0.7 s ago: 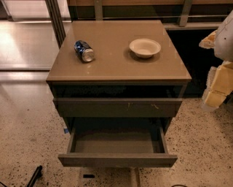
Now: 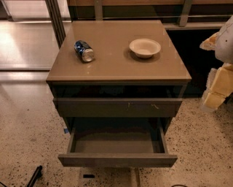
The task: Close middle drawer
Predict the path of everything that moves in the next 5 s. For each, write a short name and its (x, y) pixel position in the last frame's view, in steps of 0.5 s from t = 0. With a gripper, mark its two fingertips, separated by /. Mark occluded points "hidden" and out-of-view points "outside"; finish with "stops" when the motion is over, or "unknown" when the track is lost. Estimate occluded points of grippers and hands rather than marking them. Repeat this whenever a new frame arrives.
robot gripper: (200, 47)/(205, 110) (199, 69)/(198, 127) (194, 87)/(191, 138) (191, 100)/(186, 142) (186, 110)/(183, 132) (184, 121)/(184, 129) (179, 141)/(180, 144) (167, 155)/(169, 158) (160, 161)/(161, 164) (156, 162)/(157, 165) (154, 162)/(156, 165)

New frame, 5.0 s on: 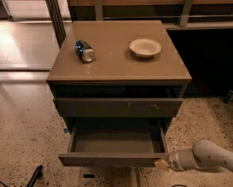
gray wooden drawer: (118, 143) (117, 140) (117, 135) (117, 131) (117, 125) (117, 125) (117, 124) stops
robot gripper: (154, 162)/(156, 165) (152, 158)/(154, 161) (150, 155)/(152, 158) (149, 151)/(150, 154) (145, 140)/(146, 142) (144, 137)/(145, 139) (144, 133)/(145, 136) (144, 128)/(145, 131) (144, 124)/(146, 127) (146, 125)/(147, 127) (149, 127)/(150, 130)

